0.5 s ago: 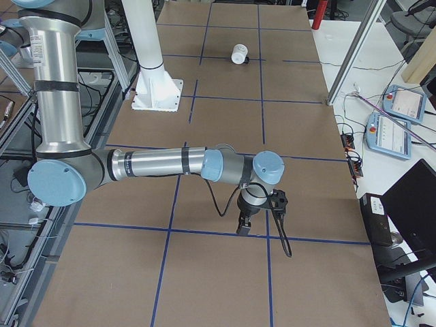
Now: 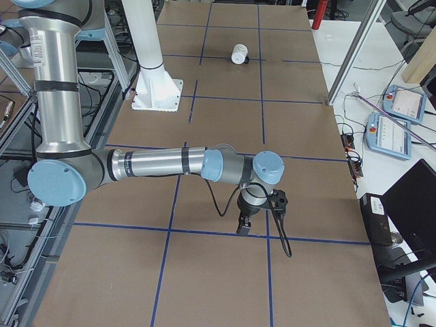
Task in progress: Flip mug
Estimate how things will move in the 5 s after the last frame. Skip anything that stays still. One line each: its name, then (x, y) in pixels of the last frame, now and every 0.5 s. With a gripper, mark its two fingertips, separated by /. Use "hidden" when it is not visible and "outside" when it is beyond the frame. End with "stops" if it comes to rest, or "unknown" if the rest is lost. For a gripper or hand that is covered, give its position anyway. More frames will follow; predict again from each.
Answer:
robot's left gripper: outside/(244, 3) (251, 5)/(248, 11) (248, 26)/(245, 30) (246, 37)/(245, 41) (245, 45)/(244, 46) (240, 47)/(239, 46) (237, 50)/(235, 47) (237, 55)/(236, 51) (236, 57)/(235, 53) (236, 56)/(236, 56) (242, 60)/(242, 60)

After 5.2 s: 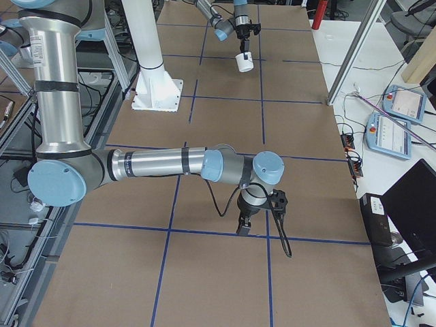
white mug: (245, 62) (247, 72) (248, 81) (242, 88) (237, 94) stops
robot's left gripper: (243, 63)/(243, 63) (249, 71)/(249, 71) (245, 86)/(246, 87) (236, 96)/(236, 97) (235, 95)/(236, 99) (244, 64)/(245, 71) (260, 22)/(257, 30) outside outside stops

